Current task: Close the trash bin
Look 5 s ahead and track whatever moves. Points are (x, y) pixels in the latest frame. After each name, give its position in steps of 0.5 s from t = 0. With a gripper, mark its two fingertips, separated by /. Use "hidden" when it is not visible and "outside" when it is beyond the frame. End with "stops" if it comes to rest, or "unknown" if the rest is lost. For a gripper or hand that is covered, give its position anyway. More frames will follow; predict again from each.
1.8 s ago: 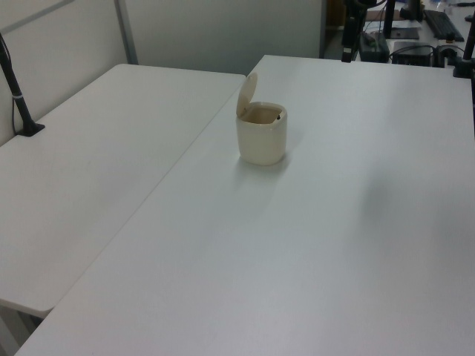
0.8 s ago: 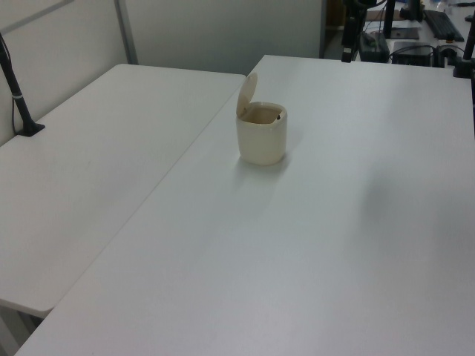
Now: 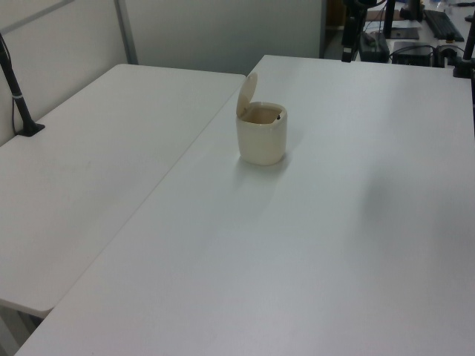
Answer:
gripper: (353, 49)/(346, 62) (353, 49)/(346, 62) (346, 49)/(335, 61) (336, 48)/(318, 58) (313, 46)/(289, 47) (275, 51)/(266, 49) (255, 52)/(254, 52) (248, 56)/(248, 56) (244, 65)/(244, 65) (242, 72)/(242, 72) (243, 73)/(242, 73)

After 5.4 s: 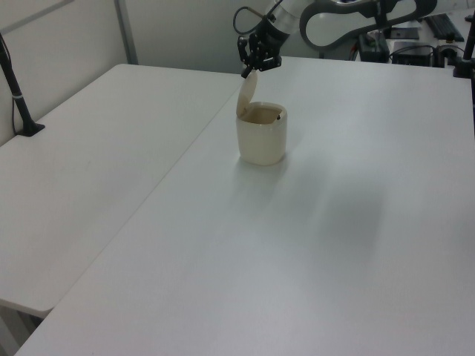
cream trash bin lid: (247, 94) (250, 95) (253, 97) (255, 101) (258, 105) (260, 110) (262, 112) stops
gripper: (243, 76)/(243, 76) (249, 81)/(249, 81) (254, 84)/(254, 84) (259, 93)/(258, 93) (262, 99)/(262, 99) (265, 105)/(265, 105) (266, 112)/(266, 112) (267, 115)/(267, 115) (269, 116)/(268, 115) (285, 92)/(285, 92) (328, 60)/(327, 60)

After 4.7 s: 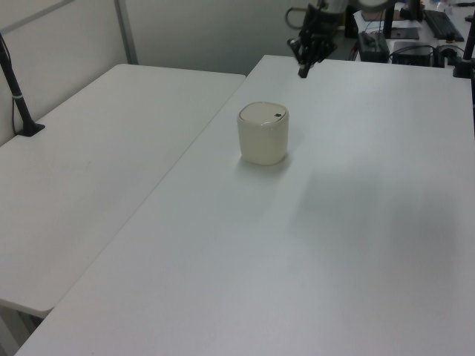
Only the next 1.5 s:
gripper: (300, 78)/(300, 78) (339, 57)/(338, 57) (352, 48)/(343, 53) (355, 40)/(343, 54)

